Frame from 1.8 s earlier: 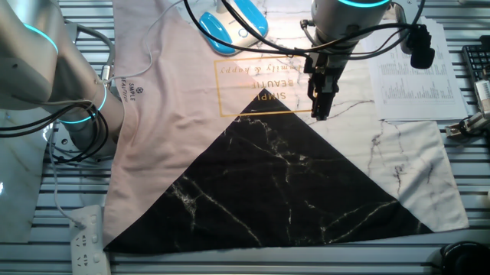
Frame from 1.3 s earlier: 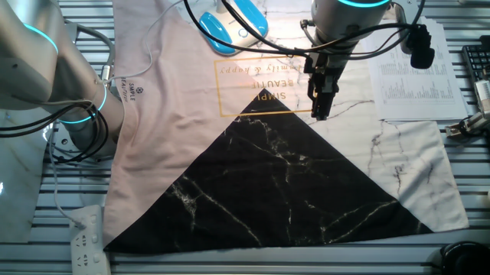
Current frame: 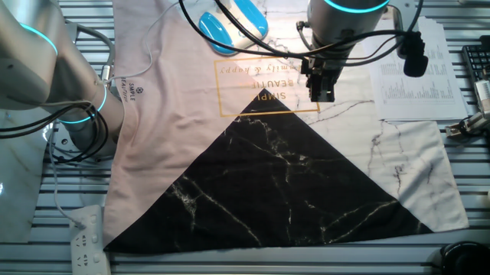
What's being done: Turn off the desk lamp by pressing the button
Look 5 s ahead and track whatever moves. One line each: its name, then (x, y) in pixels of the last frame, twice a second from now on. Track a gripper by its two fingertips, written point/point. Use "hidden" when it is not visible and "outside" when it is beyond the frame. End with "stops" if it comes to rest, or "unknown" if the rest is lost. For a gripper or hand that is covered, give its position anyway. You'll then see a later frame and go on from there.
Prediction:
gripper: (313, 93)/(313, 95) (315, 94)/(315, 94) (314, 92)/(314, 92) (313, 92)/(313, 92) (313, 89)/(313, 89) (313, 71)/(313, 71) (312, 59)/(312, 59) (311, 59)/(311, 59) (313, 60)/(313, 60) (312, 60)/(312, 60) (304, 46)/(304, 46)

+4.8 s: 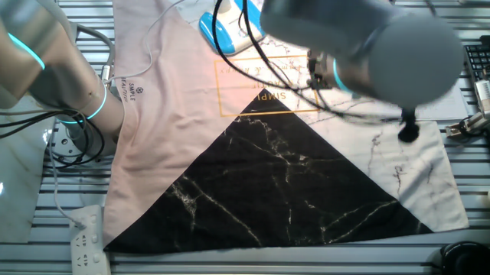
gripper: (309, 57)/(309, 57) (302, 39)/(302, 39) (299, 33)/(299, 33) (298, 32)/(298, 32) (298, 32)/(298, 32) (289, 25)/(289, 25) (282, 24)/(282, 24) (282, 24)/(282, 24) (280, 24)/(280, 24) (267, 25)/(267, 25) (260, 25)/(260, 25)

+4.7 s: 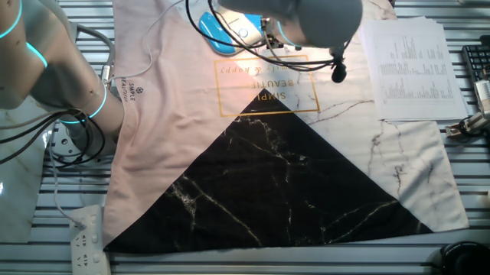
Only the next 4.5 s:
gripper: (264, 25)/(264, 25) (260, 26)/(260, 26) (260, 26)/(260, 26) (259, 26)/(259, 26) (250, 25)/(250, 25) (243, 25)/(243, 25) (242, 26)/(242, 26) (243, 32)/(243, 32) (243, 30)/(243, 30) (248, 27)/(248, 27)

